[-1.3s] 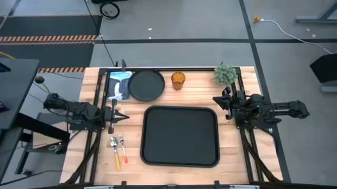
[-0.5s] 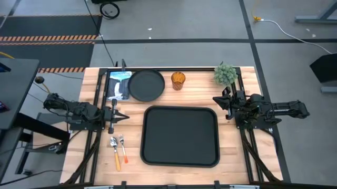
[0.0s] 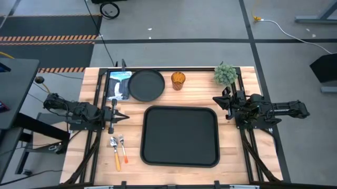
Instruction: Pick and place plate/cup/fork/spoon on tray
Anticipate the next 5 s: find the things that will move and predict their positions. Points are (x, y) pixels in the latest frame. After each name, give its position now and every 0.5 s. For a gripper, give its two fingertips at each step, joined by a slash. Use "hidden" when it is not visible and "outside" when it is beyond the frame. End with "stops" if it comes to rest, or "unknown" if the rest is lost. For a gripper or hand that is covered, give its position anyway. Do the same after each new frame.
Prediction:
robot's left gripper: (129, 118)/(129, 118) (129, 118)/(129, 118) (129, 118)/(129, 118) (129, 118)/(129, 118) (129, 118)/(129, 118) (129, 118)/(129, 118) (127, 112)/(127, 112) (126, 108)/(126, 108) (131, 102)/(131, 102) (133, 92)/(133, 92) (136, 86)/(137, 87)
robot's right gripper: (214, 99)/(213, 98) (214, 99)/(213, 98) (214, 99)/(213, 98) (214, 99)/(213, 98) (214, 99)/(213, 98) (214, 99)/(213, 98) (214, 99)/(213, 98) (215, 97)/(215, 97) (217, 94)/(217, 94) (219, 93)/(219, 93) (212, 92)/(212, 91)

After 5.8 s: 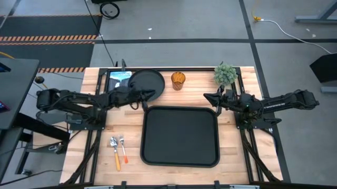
robot's left gripper: (156, 90)/(157, 92) (162, 89)/(164, 92) (170, 89)/(172, 94) (173, 87)/(175, 92) (179, 84)/(180, 89) (178, 85)/(180, 90) (177, 74)/(179, 79) (176, 70)/(180, 75) (172, 72)/(176, 77) (171, 76)/(173, 79) (173, 77)/(173, 78)

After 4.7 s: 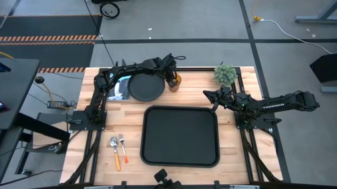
amber cup: (174, 82) (180, 88) (186, 93) (193, 108) (194, 123) (197, 123) (197, 123) (197, 123) (197, 123) (200, 119) (203, 115)
robot's left gripper: (171, 77)/(173, 78) (174, 78)/(174, 78) (185, 87)/(185, 87) (194, 102)/(194, 103) (195, 116)/(196, 117) (198, 114)/(198, 117) (197, 113)/(196, 119) (186, 130)/(182, 135) (187, 134)/(184, 137) (193, 124)/(191, 127) (197, 119)/(195, 123)
robot's right gripper: (204, 92)/(204, 92) (204, 92)/(204, 92) (207, 88)/(207, 88) (211, 87)/(211, 87) stops

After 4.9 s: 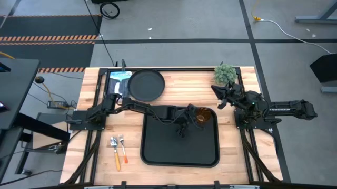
round black plate: (146, 85) (146, 85) (146, 85) (146, 85) (146, 85) (146, 85) (146, 85) (148, 86) (149, 87) (152, 92) (158, 104)
robot's left gripper: (197, 120)/(195, 124) (193, 117)/(191, 121) (175, 105)/(175, 107) (156, 81)/(157, 82) (134, 73)/(138, 75) (126, 82)/(131, 84) (125, 86)/(130, 87) (128, 86)/(130, 87) (133, 82)/(133, 82) (136, 77)/(136, 77) (140, 70)/(140, 70)

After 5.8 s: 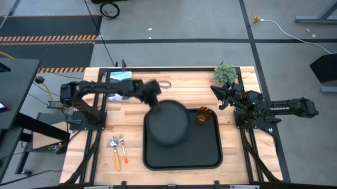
round black plate: (168, 122) (172, 130) (176, 137) (178, 140) (178, 140) (178, 140) (184, 142) (195, 145) stops
robot's left gripper: (158, 103)/(158, 103) (167, 119)/(167, 119) (170, 118)/(171, 121) (160, 117)/(161, 121) (149, 127)/(150, 129) (151, 129)/(152, 130) (161, 138)/(161, 138) (171, 141)/(171, 141) (155, 145)/(155, 145) (130, 154)/(130, 154) (120, 147)/(120, 147)
robot's right gripper: (211, 87)/(211, 87) (210, 91)/(210, 91) (210, 91)/(210, 91) (210, 91)/(210, 91) (209, 94)/(209, 94) (209, 98)/(209, 98) (209, 101)/(209, 100) (209, 102)/(209, 102) stops

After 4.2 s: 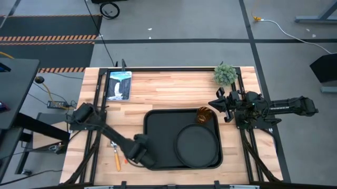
orange-handled fork: (124, 149) hidden hidden hidden hidden hidden hidden hidden hidden (124, 149) (133, 145)
robot's left gripper: (142, 151)/(143, 151) (123, 149)/(123, 149) (123, 149)/(123, 149) (122, 151)/(126, 152) (116, 138)/(119, 138) (123, 143)/(127, 144) (121, 148)/(125, 148) (122, 149)/(126, 149) (123, 149)/(126, 149) (125, 149)/(125, 149) (132, 144)/(132, 144)

